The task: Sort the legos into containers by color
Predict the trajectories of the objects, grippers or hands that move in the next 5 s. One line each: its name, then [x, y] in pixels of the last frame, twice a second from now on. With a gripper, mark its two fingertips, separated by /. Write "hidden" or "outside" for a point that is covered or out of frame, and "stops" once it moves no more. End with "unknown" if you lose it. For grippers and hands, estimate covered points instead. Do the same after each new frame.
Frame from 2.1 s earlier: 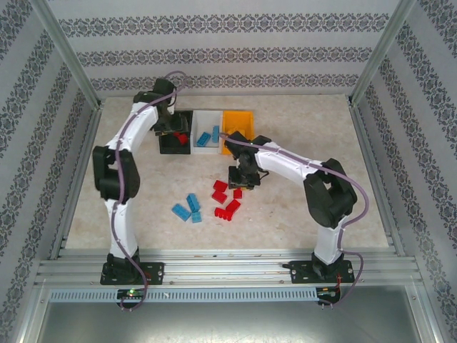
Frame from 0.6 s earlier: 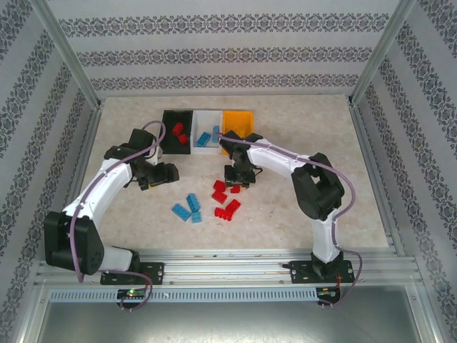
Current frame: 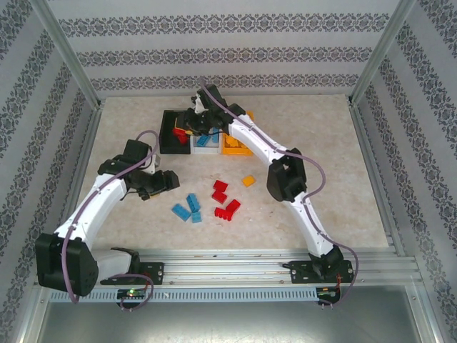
small red brick: [178, 131] [171, 136] [176, 139] stops
red brick: [220, 186] [220, 186] hidden [220, 187] hidden hidden hidden [180, 133] [177, 135] stops
robot's left gripper: [160, 193]/[176, 186] [157, 198]/[174, 192] [187, 195]/[205, 195] [213, 183]/[230, 188] [214, 185]/[228, 190] [210, 182]/[220, 185] [173, 133]/[184, 132] [172, 128]/[185, 127] [169, 132]/[185, 129] [156, 151]/[174, 147] [154, 169]/[172, 165]
robot's right gripper: [178, 127]/[183, 130] [177, 118]/[186, 125] [235, 157]/[248, 163] [261, 197]/[275, 203] [261, 198]/[274, 205] [252, 198]/[266, 203] [243, 202]/[257, 207] [238, 205]/[254, 209] [229, 205]/[245, 208] [228, 205]/[242, 208] [234, 205]/[241, 206]

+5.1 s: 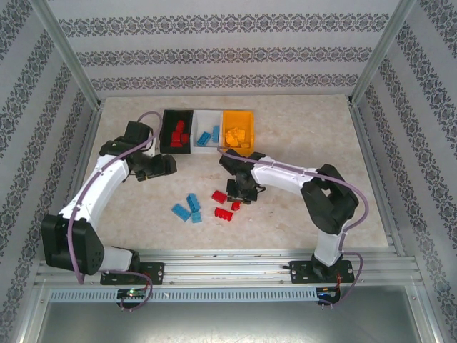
long red brick: [236, 204] [199, 141] [190, 134] [181, 128] [176, 124] stops
orange brick: hidden [248, 181] [248, 181] [248, 181] [248, 181] [248, 181] [248, 181] [249, 181] [246, 155] [242, 137] [241, 135]
robot's left gripper: [154, 174]/[172, 170] [160, 205]/[176, 198] [160, 209]/[176, 200] [165, 196]/[183, 192] [176, 195]/[194, 192] [171, 197]/[190, 193] [166, 200]/[186, 196] [164, 206]/[184, 202] [165, 207]/[184, 202] [171, 204]/[190, 199] [178, 199]/[197, 194]
robot's right gripper: [234, 201]/[240, 202] [196, 138]/[202, 141] [178, 124]/[187, 130] [197, 129]/[208, 135] [246, 181]/[260, 187] [244, 178]/[256, 186] [244, 176]/[254, 184] [248, 182]/[254, 186] [244, 155]/[249, 159] [235, 126]/[245, 133] [238, 140]/[250, 147]

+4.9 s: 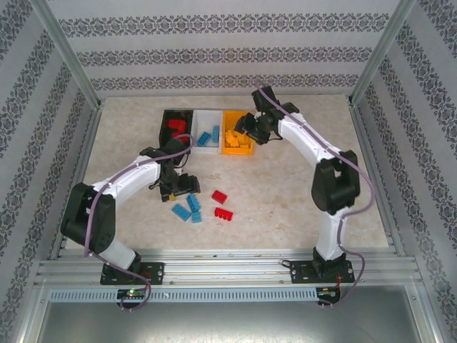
long blue brick: [193, 202] [193, 202] [194, 203] [198, 181] [202, 143] [206, 133] [208, 130] stops
small light blue brick: [196, 217] [196, 217] [196, 217] [196, 217] [196, 217] [196, 217] [196, 217] [196, 217] [198, 216] [202, 214] [205, 203]
robot's left gripper: [176, 199]/[195, 194] [187, 200]/[204, 197] [188, 206]/[199, 203] [196, 198]/[202, 197] [197, 146]/[203, 143] [203, 129]/[211, 125] [185, 142]/[198, 137] [144, 191]/[158, 183] stops
robot's right gripper: [238, 132]/[250, 139] [243, 167]/[255, 173] [245, 170]/[256, 175] [249, 170]/[260, 176] [260, 171]/[271, 178] [259, 174]/[272, 181] [233, 191]/[248, 193] [192, 218]/[205, 215] [194, 225]/[208, 221] [194, 221]/[207, 218] [201, 213]/[208, 211]

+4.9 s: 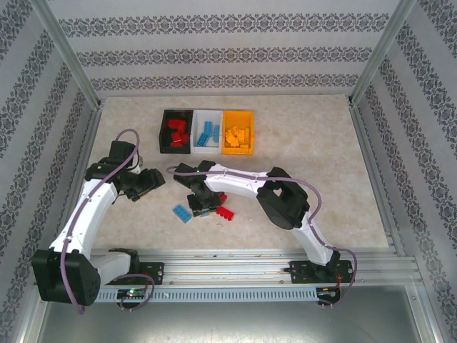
small light blue brick: [205, 212] [205, 166] hidden [204, 128] [203, 129] [202, 131] stops
robot's left gripper: [147, 192]/[161, 184] [152, 194]/[165, 185] [156, 204]/[169, 192] [157, 207]/[170, 193] [157, 208]/[171, 194] [157, 209]/[171, 195] [157, 210]/[171, 196] [148, 202]/[165, 188] [123, 199]/[143, 184] [119, 203]/[139, 186] [118, 205]/[139, 189]
robot's right gripper: [201, 214]/[208, 212] [201, 177]/[208, 177] [200, 132]/[205, 135] [200, 124]/[205, 127] [203, 123]/[210, 128] [204, 122]/[213, 128] [205, 122]/[216, 127] [192, 190]/[206, 185] [185, 225]/[198, 215] [181, 221]/[192, 211] [185, 218]/[191, 213]

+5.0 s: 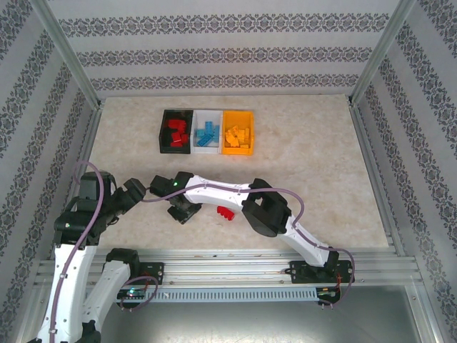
long blue brick: hidden [191, 170] [199, 151] [205, 135] [209, 137] [208, 136] [207, 137] [207, 137] [207, 137] hidden [207, 137]
red brick: hidden [219, 197] [219, 197] [219, 197] [219, 197] [219, 197] hidden hidden hidden hidden [211, 174]
robot's left gripper: [118, 205]/[139, 189] [121, 200]/[142, 183] [141, 192]/[160, 177] [154, 196]/[174, 183] [193, 188]/[216, 188] [211, 192]/[231, 200] [210, 195]/[227, 205] [210, 196]/[222, 202] [210, 188]/[221, 193] [209, 170]/[221, 172] [211, 177]/[221, 171]
robot's right gripper: [185, 218]/[191, 213] [192, 182]/[198, 180] [197, 134]/[203, 136] [201, 129]/[212, 134] [242, 155]/[255, 160] [262, 186]/[275, 193] [262, 188]/[275, 195] [262, 188]/[275, 195] [260, 186]/[273, 193] [254, 180]/[267, 186] [251, 181]/[264, 187]

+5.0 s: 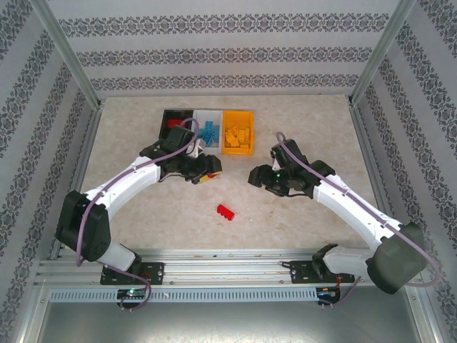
red brick: [211, 174] [195, 152] [190, 143] [184, 135] [179, 126] [176, 127] [175, 132] [175, 134] [175, 134] hidden [175, 134]
robot's left gripper: [211, 177]/[221, 171] [195, 154]/[204, 146] [185, 142]/[195, 135] [178, 132]/[190, 125] [172, 126]/[184, 121] [169, 129]/[181, 125] [168, 130]/[181, 124] [169, 129]/[182, 123] [168, 126]/[181, 119] [166, 133]/[181, 126] [163, 190]/[178, 182]
robot's right gripper: [251, 181]/[264, 187] [249, 182]/[263, 188] [248, 181]/[262, 187] [239, 178]/[253, 182] [237, 178]/[250, 182] [237, 181]/[251, 186] [237, 183]/[252, 189] [236, 185]/[251, 190] [233, 187]/[249, 192] [229, 184]/[244, 187] [222, 203]/[237, 201]

